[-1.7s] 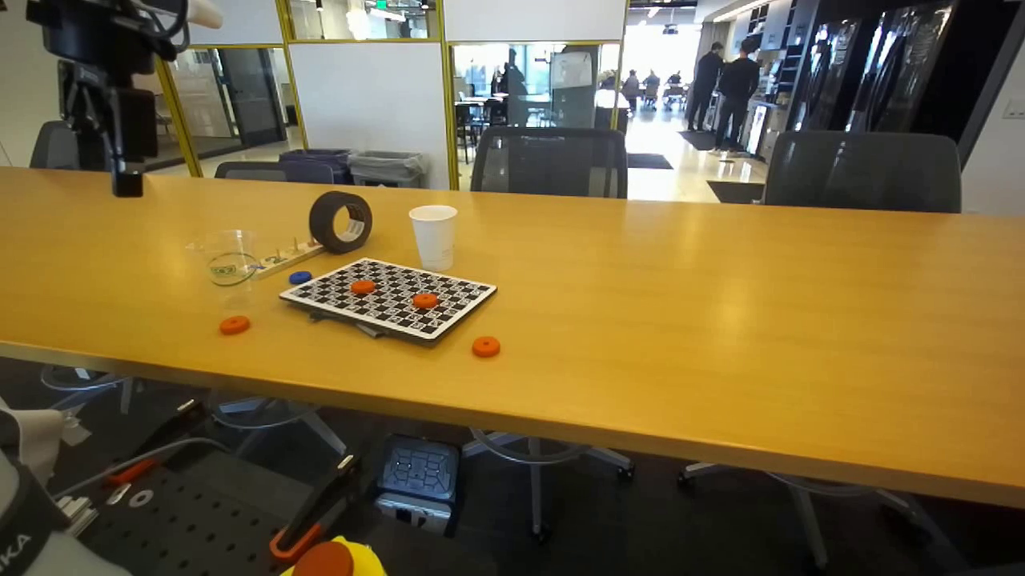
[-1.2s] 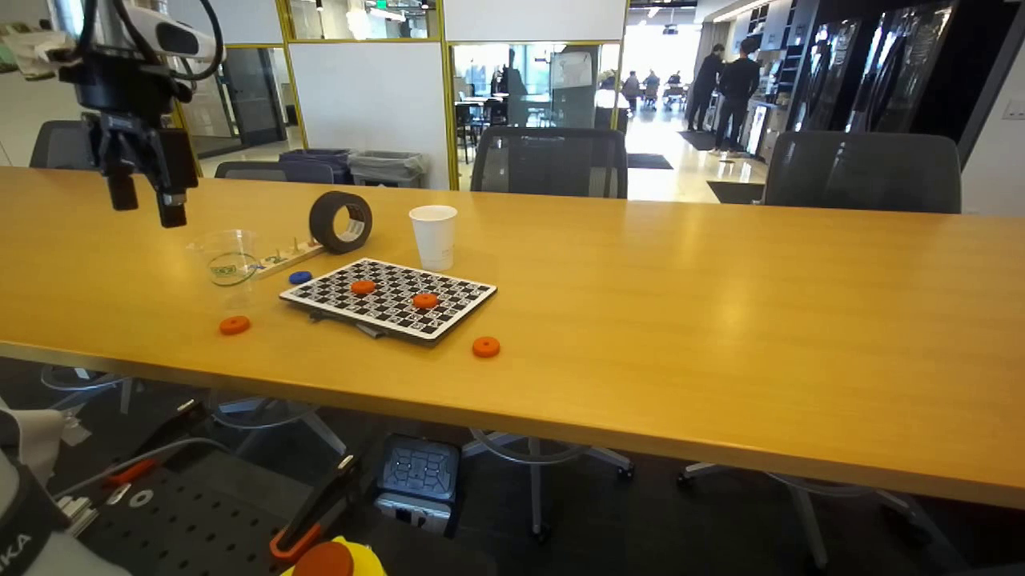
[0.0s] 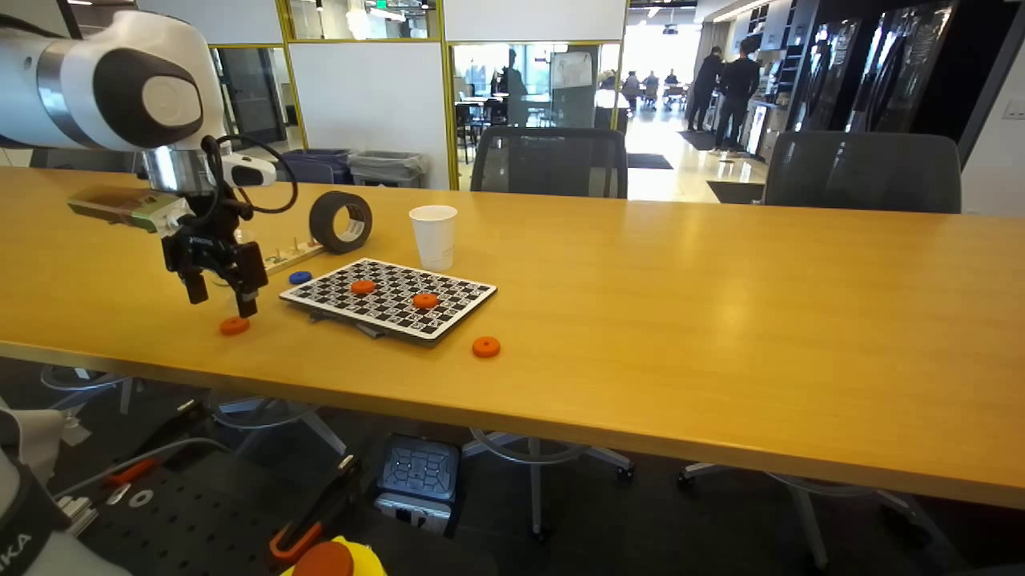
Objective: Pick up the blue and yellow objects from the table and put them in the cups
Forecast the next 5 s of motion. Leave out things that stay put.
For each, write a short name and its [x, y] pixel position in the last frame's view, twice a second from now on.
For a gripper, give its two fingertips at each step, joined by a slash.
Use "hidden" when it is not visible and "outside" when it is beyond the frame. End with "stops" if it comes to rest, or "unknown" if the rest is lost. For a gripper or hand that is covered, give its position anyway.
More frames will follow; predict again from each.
orange disc: [234, 325] [234, 325] [234, 325] [234, 325] [234, 325] [236, 319] [240, 312] [236, 293] [219, 251] [215, 228] [226, 229]
gripper: [248, 312]/[201, 301] [258, 332]/[212, 319] [259, 330]/[213, 320] [260, 326]/[213, 317] [258, 329]/[215, 320] [251, 329]/[230, 325] [255, 328]/[235, 324] [251, 296]/[232, 293] [233, 253]/[214, 253] [229, 225]/[210, 225] [241, 228]/[221, 228]

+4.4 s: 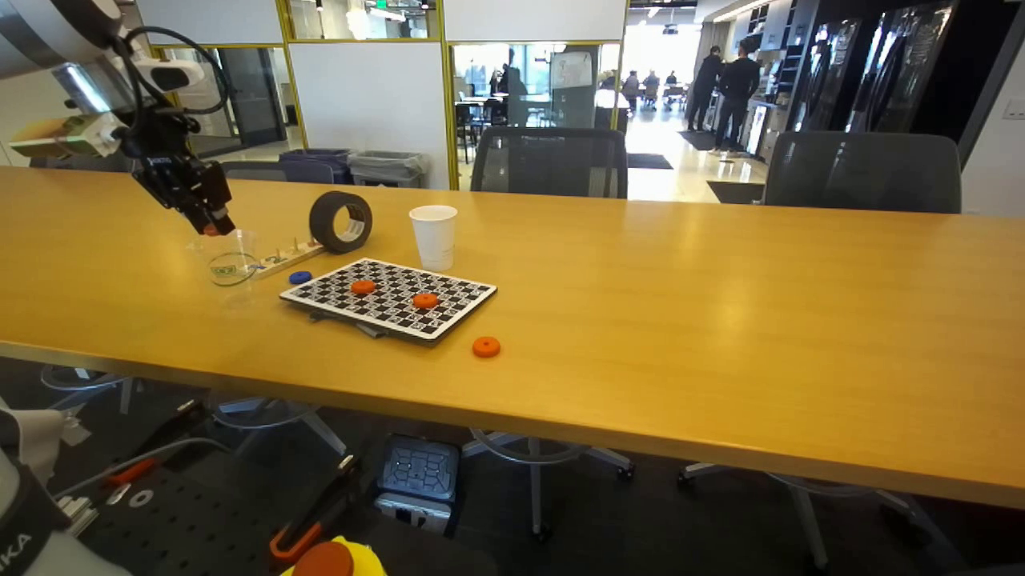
orange disc: [213, 229] [225, 224] [229, 256] [233, 289] [240, 298] stops
gripper: [228, 229]/[209, 229] [239, 225]/[219, 225] [241, 240]/[221, 239] [241, 240]/[208, 237] [257, 219]/[213, 215] [291, 213]/[249, 208] [311, 247]/[271, 241] [312, 267]/[274, 260] [311, 272]/[273, 265] [315, 275]/[277, 267] [318, 277]/[281, 269]

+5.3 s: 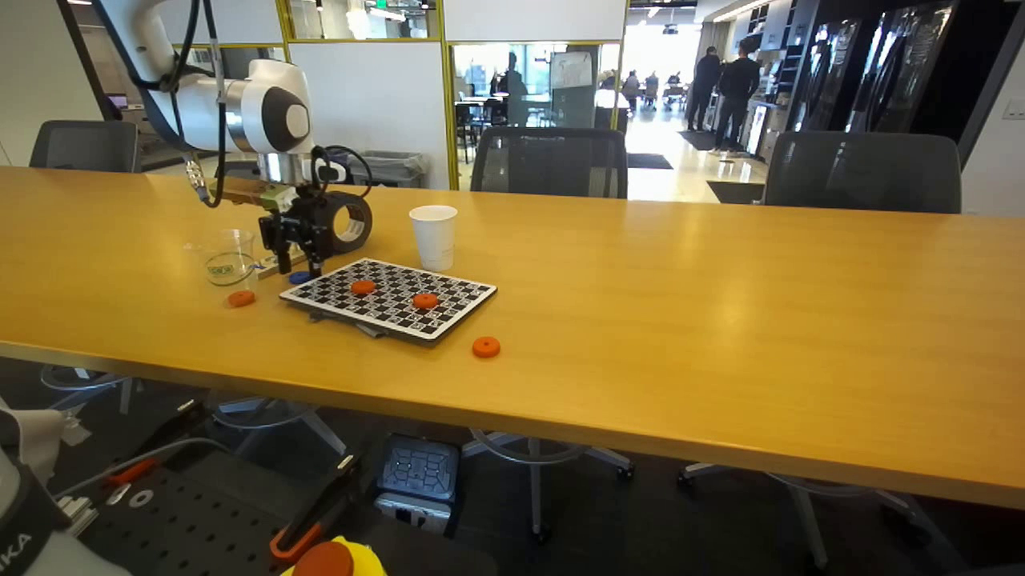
blue disc: [300, 278] [305, 263] [310, 248] [352, 206] [398, 191] [421, 196] hidden hidden hidden hidden hidden
gripper: [316, 279]/[287, 273] [313, 278]/[296, 274] [322, 256]/[305, 252] [364, 204]/[347, 201] [413, 191]/[396, 188] [433, 200]/[416, 196] [445, 207]/[424, 203] [447, 203]/[412, 196] [397, 234]/[362, 221] [372, 270]/[337, 256] [372, 294]/[338, 279]

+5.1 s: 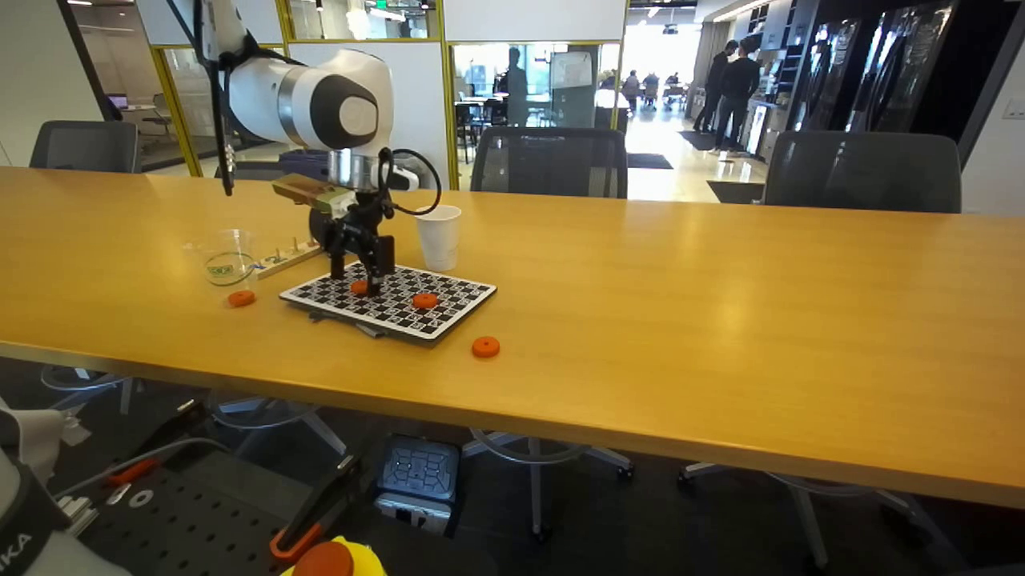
orange disc: [362, 286] [362, 286] [362, 286] [362, 286] [363, 285] [336, 272] [290, 250] [243, 229] [214, 229] [201, 234] [216, 259]
gripper: [372, 296]/[339, 280] [383, 295]/[348, 282] [384, 293]/[349, 281] [378, 295]/[351, 286] [373, 293]/[357, 287] [371, 277]/[355, 272] [325, 251]/[307, 246] [257, 231]/[238, 228] [216, 234]/[194, 232] [213, 236]/[191, 234] [235, 224]/[191, 220]

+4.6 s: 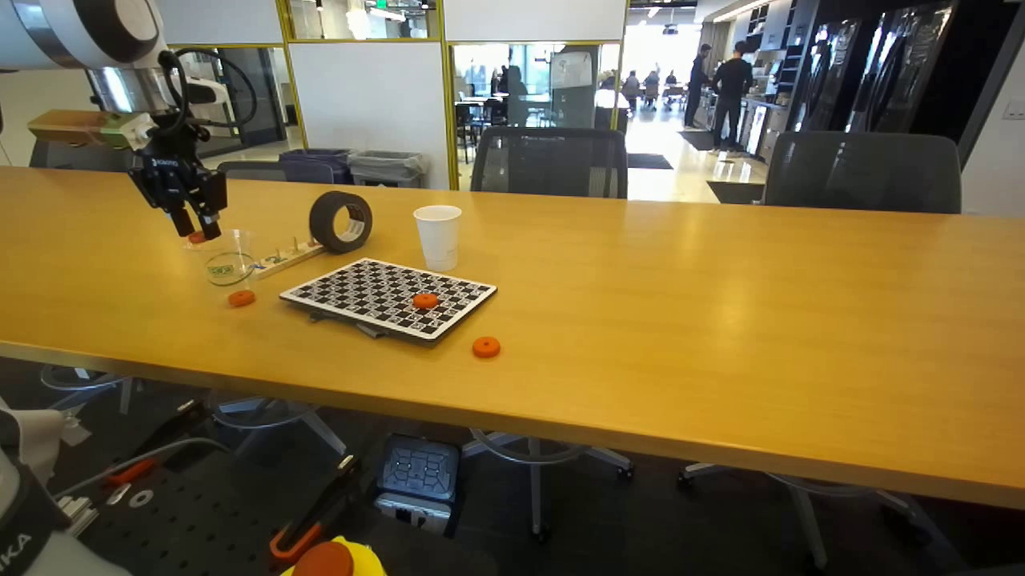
orange disc: [199, 235] [221, 265] [240, 291] stops
gripper: [214, 235]/[190, 233] [243, 220]/[197, 215] [320, 211]/[281, 202] [387, 234]/[348, 224] [420, 268]/[378, 261] [437, 290]/[395, 281] [452, 299]/[410, 288] stops

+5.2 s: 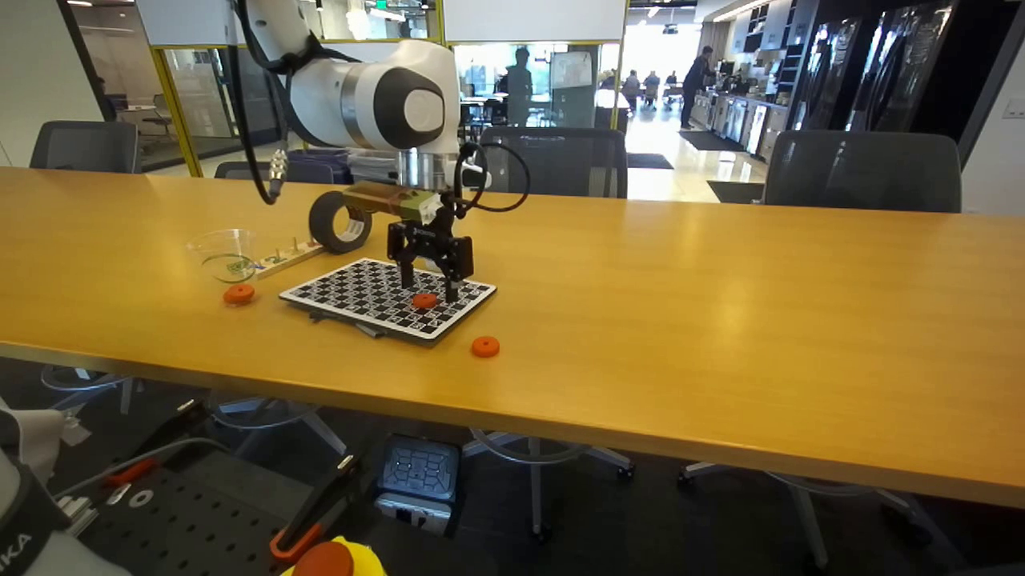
orange disc: [424, 299] [424, 301] [395, 278] [364, 254] [279, 224] [229, 222] [218, 227] [217, 241] [222, 262] [226, 283] [227, 290]
gripper: [450, 301]/[409, 289] [436, 307]/[417, 300] [431, 303]/[413, 296] [380, 262]/[360, 257] [292, 227]/[270, 224] [243, 224]/[220, 223] [232, 229]/[208, 227] [239, 229]/[197, 226] [262, 225]/[211, 221] [330, 229]/[285, 221] [398, 248]/[360, 234]

